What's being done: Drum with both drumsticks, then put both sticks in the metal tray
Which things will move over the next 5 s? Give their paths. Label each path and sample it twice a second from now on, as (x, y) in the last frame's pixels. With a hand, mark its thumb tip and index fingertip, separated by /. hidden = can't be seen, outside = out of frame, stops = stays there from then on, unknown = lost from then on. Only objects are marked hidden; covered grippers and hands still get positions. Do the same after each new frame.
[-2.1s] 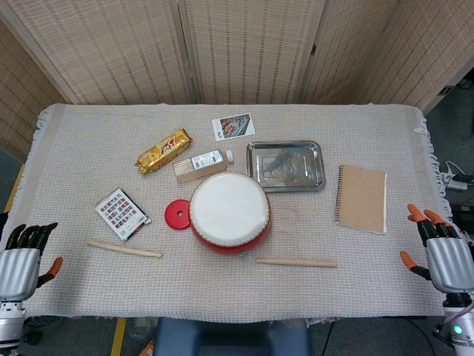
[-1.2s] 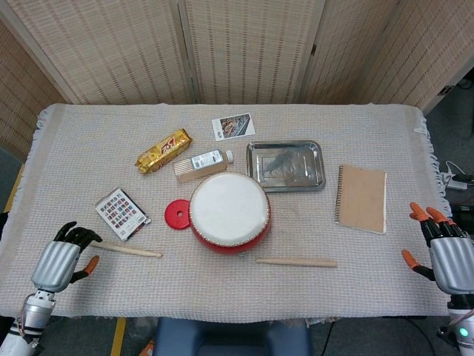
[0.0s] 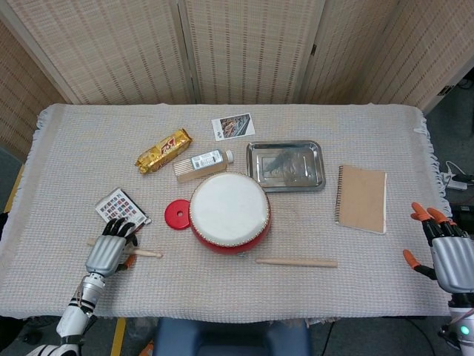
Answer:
wooden drumstick: (124, 248) (124, 248) (124, 244) (121, 234) (114, 231) (108, 228) (109, 224) (112, 222) (101, 226) (93, 237) (95, 243)
left robot hand: (133, 257)/(136, 245) (133, 255)/(136, 247) (136, 248)/(136, 240) (122, 234)/(124, 227) (109, 225)/(122, 226) (103, 217)/(121, 226) (104, 214)/(124, 223) (100, 213)/(122, 222) (85, 212)/(112, 228) (81, 219)/(106, 239) (102, 230)/(112, 251)

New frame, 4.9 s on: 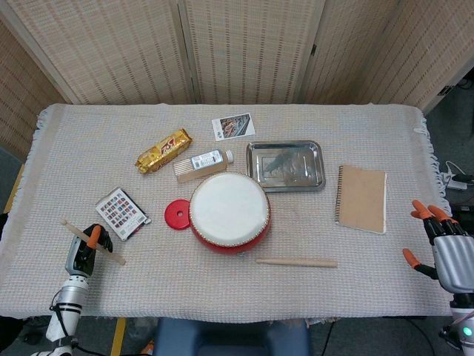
wooden drumstick: (93, 243) (99, 245) (104, 249) (106, 263) (116, 251) (113, 250) (101, 244) (97, 244) (96, 245) (92, 245) (90, 245)
wooden drumstick: (297, 262) (297, 262) (297, 262) (297, 262) (297, 262) (297, 262) (297, 262) (297, 262) (297, 262) (294, 257) (293, 240)
left robot hand: (98, 227)/(110, 250) (119, 240)/(116, 254) (132, 250)/(121, 258) (136, 254)/(122, 263) (132, 251)/(121, 263) (126, 248)/(117, 257) (109, 237)/(102, 249) (104, 237)/(97, 249) (103, 239)/(96, 251) (101, 240)/(93, 251) (99, 240)/(92, 251)
right robot hand: (404, 250)/(414, 201) (405, 251)/(416, 202) (406, 251)/(416, 202) (406, 251)/(417, 202) (406, 251)/(417, 202) (395, 257)/(401, 208) (338, 271)/(333, 242) (300, 269)/(295, 253) (284, 266)/(281, 257) (282, 265)/(279, 257) (290, 243)/(287, 226)

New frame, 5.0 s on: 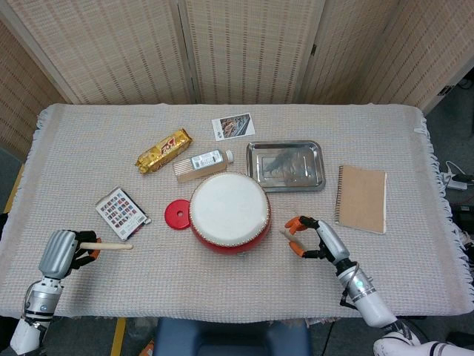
wooden drumstick: (90, 245) (94, 247) (96, 248) (97, 250) (98, 251) (98, 252) (98, 251) (98, 248) (108, 244) (120, 233) (140, 211)
wooden drumstick: (293, 240) (309, 229) (317, 227) (327, 232) (330, 236) (327, 238) (316, 231) (314, 232) (329, 233) (333, 210) (298, 190)
left robot hand: (99, 240)/(92, 251) (103, 240)/(95, 252) (104, 242)/(96, 253) (104, 244)/(97, 255) (105, 245)/(98, 256) (106, 245)/(98, 257) (104, 245)/(98, 256) (104, 242)/(97, 253) (109, 237)/(103, 246) (117, 230)/(112, 231) (135, 210)/(132, 208)
right robot hand: (290, 243)/(287, 226) (311, 228)/(300, 216) (316, 227)/(305, 221) (315, 240)/(308, 240) (306, 251)/(304, 247) (300, 257)/(307, 248) (293, 251)/(304, 248) (298, 242)/(307, 245) (314, 240)/(323, 240) (320, 218)/(328, 217) (287, 198)/(293, 195)

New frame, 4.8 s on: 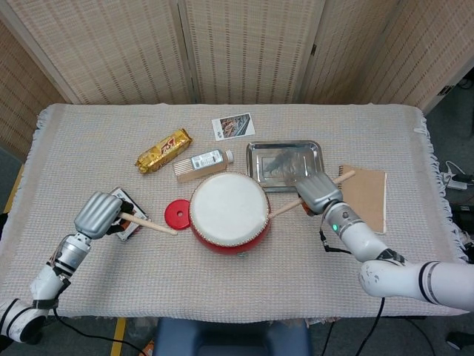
wooden drumstick: (134, 220) (150, 198) (166, 199) (174, 199) (173, 198) (171, 197) (174, 199) (177, 202) (175, 197) (177, 199) (181, 203)
wooden drumstick: (313, 194) (277, 183) (275, 179) (273, 178) (268, 178) (267, 178) (271, 175) (269, 175) (270, 181) (271, 179) (269, 176)
left robot hand: (130, 218)/(126, 217) (144, 199)/(140, 196) (158, 201)/(155, 199) (166, 200)/(162, 198) (165, 199)/(161, 197) (162, 198)/(159, 195) (165, 200)/(162, 198) (168, 203)/(164, 201) (166, 198)/(163, 195) (168, 200)/(165, 197) (172, 205)/(168, 202)
right robot hand: (302, 204)/(308, 201) (265, 190)/(270, 185) (263, 188)/(267, 183) (260, 187)/(265, 182) (257, 187)/(261, 182) (256, 187)/(260, 181) (260, 184)/(265, 178) (259, 184)/(264, 178) (261, 189)/(265, 184) (263, 186)/(267, 181) (262, 183)/(266, 178)

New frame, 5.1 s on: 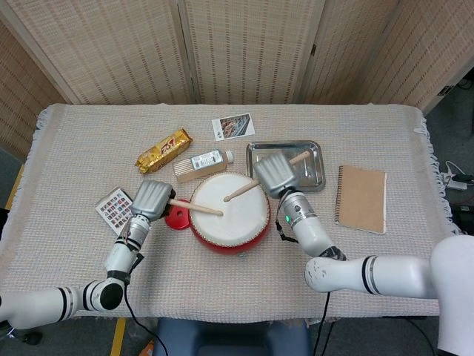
wooden drumstick: (181, 204) (176, 197) (179, 202) (164, 192) (152, 197) (144, 200) (140, 200) (147, 201) (169, 200) (185, 194) (196, 194)
wooden drumstick: (268, 176) (278, 185) (273, 179) (276, 185) (299, 171) (298, 167) (290, 172) (291, 168) (290, 172) stops
left robot hand: (173, 205)/(169, 202) (167, 199)/(164, 196) (170, 203)/(167, 200) (156, 195)/(153, 191) (146, 201)/(141, 196) (139, 205)/(133, 199) (136, 205)/(130, 199) (141, 204)/(136, 199) (161, 202)/(157, 196) (176, 197)/(173, 191) (187, 198)/(184, 191)
right robot hand: (261, 182)/(266, 177) (270, 191)/(275, 185) (270, 185)/(273, 179) (270, 190)/(274, 185) (294, 177)/(298, 170) (294, 172)/(296, 163) (289, 175)/(286, 155) (285, 177)/(278, 149) (269, 193)/(258, 163) (255, 213)/(241, 182) (234, 215)/(223, 191)

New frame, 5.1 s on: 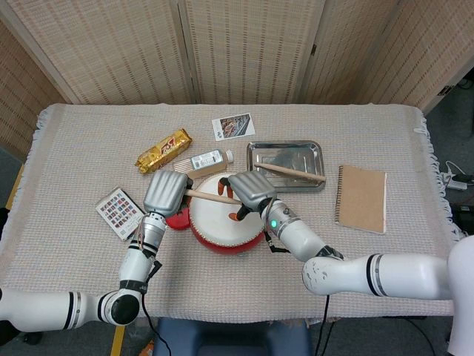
wooden drumstick: (199, 194) (201, 195) (204, 197) (206, 197) (207, 196) (206, 196) (207, 195) (206, 193) (207, 191) (213, 188) (221, 181)
left robot hand: (189, 198)/(186, 191) (192, 198)/(188, 191) (195, 200)/(191, 192) (196, 199)/(193, 192) (197, 198)/(193, 191) (197, 198)/(194, 191) (199, 199)/(199, 189) (199, 196)/(201, 182) (197, 196)/(202, 172) (194, 198)/(205, 156) (190, 197)/(199, 154)
right robot hand: (230, 216)/(220, 193) (220, 212)/(216, 194) (215, 207)/(213, 195) (219, 208)/(218, 194) (221, 218)/(220, 193) (217, 205)/(219, 193) (219, 203)/(221, 193) (221, 203)/(223, 193) (224, 203)/(226, 193) (228, 202)/(229, 193) (233, 201)/(233, 192)

